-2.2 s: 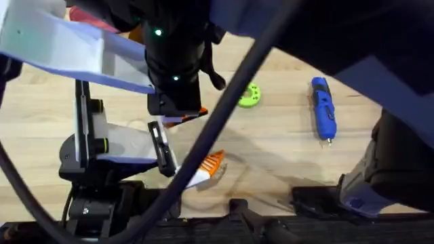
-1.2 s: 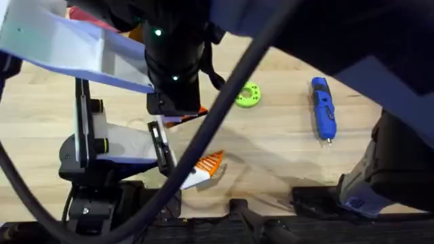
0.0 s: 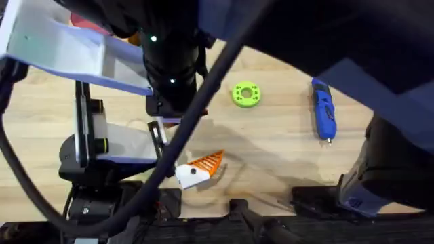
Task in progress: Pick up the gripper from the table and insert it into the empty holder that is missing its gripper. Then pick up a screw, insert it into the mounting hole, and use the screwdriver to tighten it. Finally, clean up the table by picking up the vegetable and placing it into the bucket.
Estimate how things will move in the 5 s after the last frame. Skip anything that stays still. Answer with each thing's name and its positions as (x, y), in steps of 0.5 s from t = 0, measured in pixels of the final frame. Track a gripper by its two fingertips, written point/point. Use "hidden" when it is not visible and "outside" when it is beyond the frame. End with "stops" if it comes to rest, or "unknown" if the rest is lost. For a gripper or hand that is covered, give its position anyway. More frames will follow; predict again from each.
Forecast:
robot's right gripper: (173, 109)/(173, 109) (173, 109)/(173, 109) (172, 109)/(172, 109) (171, 110)/(171, 110) (171, 113)/(171, 107) (170, 128)/(175, 84) (181, 78)/(214, 37) (223, 70)/(265, 43) (302, 93)/(345, 93) (309, 92)/(351, 96) (308, 92)/(350, 96)

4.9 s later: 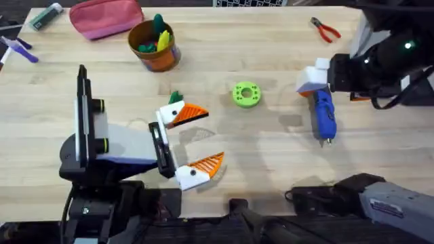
small black screw: (174, 113) (179, 127) (180, 132) stops
robot's left gripper: (210, 116)/(225, 153) (217, 132)/(218, 134) stops
robot's right gripper: (308, 92)/(350, 96) (308, 92)/(350, 96) (307, 90)/(349, 95) (317, 90)/(357, 97) (313, 94)/(350, 95) (317, 97)/(349, 100) (313, 99)/(344, 101) (310, 102)/(340, 103) (308, 102)/(337, 103) (309, 102)/(335, 103) (322, 102)/(322, 102)

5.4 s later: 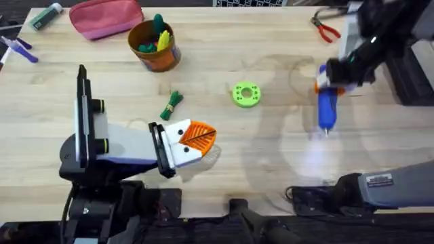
blue electric screwdriver: (328, 98) (322, 23) (240, 5) (220, 23) (200, 40) (181, 55) (165, 59) (156, 65) (153, 70) stops
robot's right gripper: (325, 92)/(325, 92) outside outside outside outside (160, 40)/(160, 40) (143, 65)/(143, 65) (143, 78)/(143, 78) (140, 80)/(140, 80) stops

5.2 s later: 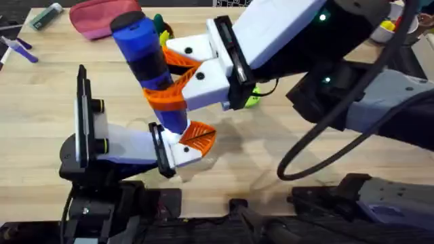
blue electric screwdriver: (151, 72) (151, 72) (139, 56) (167, 46) (227, 54) (294, 65) (300, 83) (297, 87) stops
small black screw: hidden hidden (180, 132) (180, 132) (180, 132) (180, 132) (180, 132) (177, 124) (172, 115) (168, 107) hidden
robot's left gripper: (217, 133)/(217, 133) (217, 133)/(217, 133) (217, 133)/(217, 133) (217, 133)/(217, 133) (217, 133)/(217, 133) (217, 133)/(217, 133) (217, 133)/(217, 133) (217, 133)/(217, 133) (210, 115)/(225, 152) (201, 104)/(221, 135) (164, 93)/(197, 110)
robot's right gripper: (140, 80)/(140, 80) (140, 81)/(140, 81) (126, 65)/(126, 65) (132, 35)/(132, 35) (256, 37)/(256, 37) (295, 59)/(295, 59) (288, 85)/(288, 85) (285, 96)/(293, 76) (284, 59)/(306, 34) (301, 18)/outside (305, 77)/(346, 59)

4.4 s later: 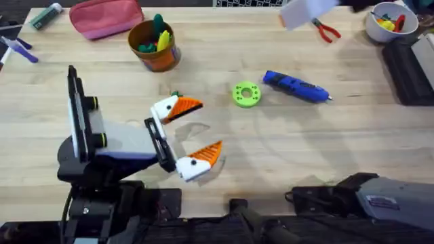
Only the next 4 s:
green toy vegetable bundle: (172, 106) (172, 106) (172, 106) (172, 106) (172, 106) (172, 106) (170, 102) (154, 65) (136, 19)
robot's left gripper: (205, 108)/(223, 142) (171, 93)/(203, 114) (140, 74)/(178, 84) (125, 74)/(163, 83) (145, 89)/(175, 97) (157, 103)/(182, 112) (171, 107)/(171, 107) (163, 55)/(163, 55) (142, 19)/(142, 19)
robot's right gripper: (290, 15)/outside (310, 63)/(354, 42) (299, 111)/(335, 102) stops

